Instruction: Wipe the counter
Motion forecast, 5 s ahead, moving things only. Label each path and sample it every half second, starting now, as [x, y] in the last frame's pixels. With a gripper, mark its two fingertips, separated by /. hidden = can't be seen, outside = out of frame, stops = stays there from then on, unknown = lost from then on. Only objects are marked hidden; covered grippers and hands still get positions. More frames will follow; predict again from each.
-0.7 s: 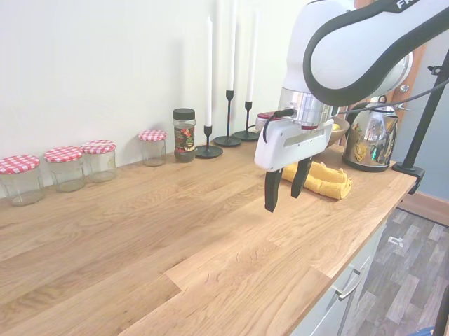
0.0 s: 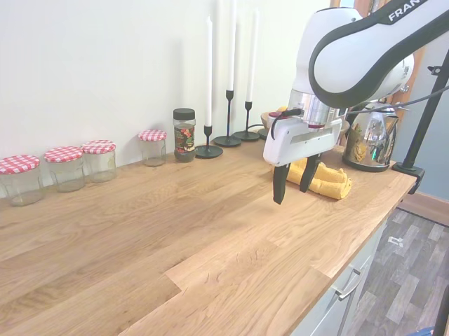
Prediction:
yellow towel: [312, 177] [312, 177] [312, 177] [314, 176] [315, 176] [315, 176] [315, 176] [310, 176] [304, 177] [256, 190] [213, 212]
robot gripper: [279, 203]/[303, 191] [295, 191]/[319, 182] [309, 182]/[332, 175] [314, 184]/[337, 177] [319, 187]/[342, 180] [320, 187]/[337, 181] [322, 186]/[333, 181] [318, 187]/[327, 182] [313, 188]/[321, 183] [267, 200]/[275, 195] [228, 222]/[236, 216]

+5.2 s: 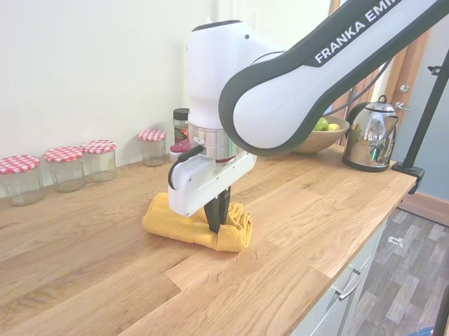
yellow towel: [198, 222] [205, 215] [212, 208] [220, 201] [259, 185] [290, 174] [297, 172] [303, 172] [310, 173] [313, 174] [315, 175]
robot gripper: [215, 232]/[222, 225] [224, 224]/[231, 218] [234, 216]/[240, 211] [244, 207]/[249, 204] [281, 191]/[285, 189] [310, 181]/[314, 179] [317, 179]/[320, 177] [318, 180]/[327, 178] [319, 183]/[335, 178] [321, 181]/[344, 175] [330, 170]/[354, 165]

